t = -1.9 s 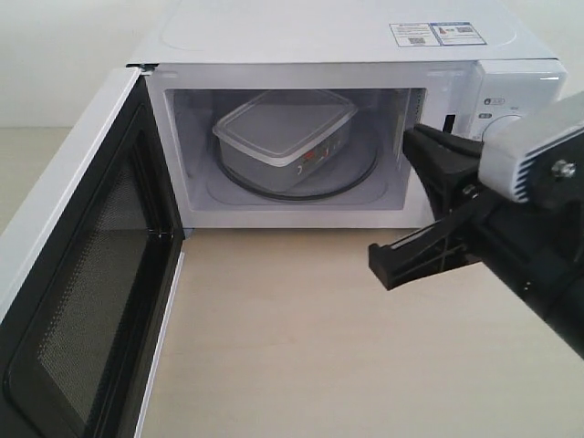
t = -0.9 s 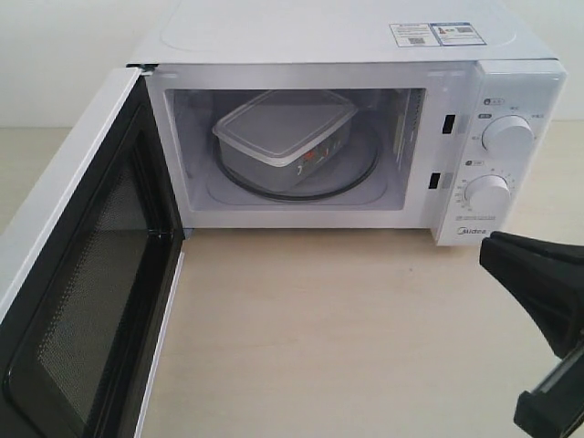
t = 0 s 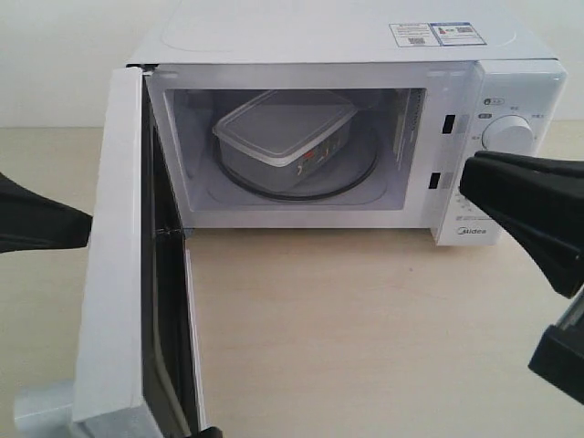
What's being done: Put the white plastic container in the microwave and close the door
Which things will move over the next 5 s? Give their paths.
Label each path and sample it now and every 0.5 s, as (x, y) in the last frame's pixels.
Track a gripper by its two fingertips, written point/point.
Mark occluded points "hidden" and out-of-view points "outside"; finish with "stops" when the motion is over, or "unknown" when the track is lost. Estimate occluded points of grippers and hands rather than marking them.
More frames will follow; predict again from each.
white microwave door: (142, 281) (203, 273) (271, 246) (308, 210) (314, 187) (313, 180) (311, 171) (310, 167) stops
robot's left gripper: (89, 231)/(92, 232) (148, 217)/(150, 217) (227, 191)/(229, 192) (256, 147)/(259, 148) (246, 125)/(249, 125) (243, 117)/(246, 118) (247, 140)/(250, 140) stops
robot's right gripper: (463, 172)/(463, 172) (470, 134)/(470, 134) (467, 137)/(468, 137) (415, 228)/(415, 228) (411, 238)/(411, 238) (391, 221)/(391, 221) (437, 152)/(437, 152) (410, 120)/(410, 120) (422, 113)/(422, 113) (435, 109)/(436, 109) (407, 117)/(408, 117)

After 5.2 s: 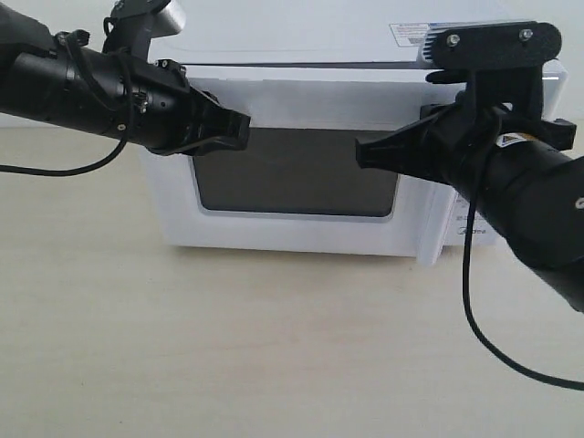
robot's left gripper: (247, 139)/(250, 140) (236, 92)/(240, 93) (162, 106)/(166, 107) (28, 158)/(31, 159) (8, 174)/(12, 176) stops
robot's right gripper: (427, 115)/(427, 115) (424, 124)/(424, 124) (423, 108)/(423, 108) (423, 143)/(423, 143) (480, 181)/(480, 181) (480, 181)/(480, 181) (562, 131)/(562, 131) outside outside outside outside

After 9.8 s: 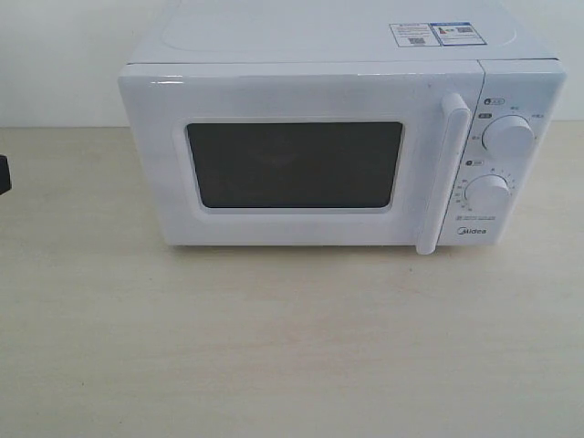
robot's left gripper: (7, 173)/(11, 174) (7, 173)/(11, 174) outside outside outside outside outside stops

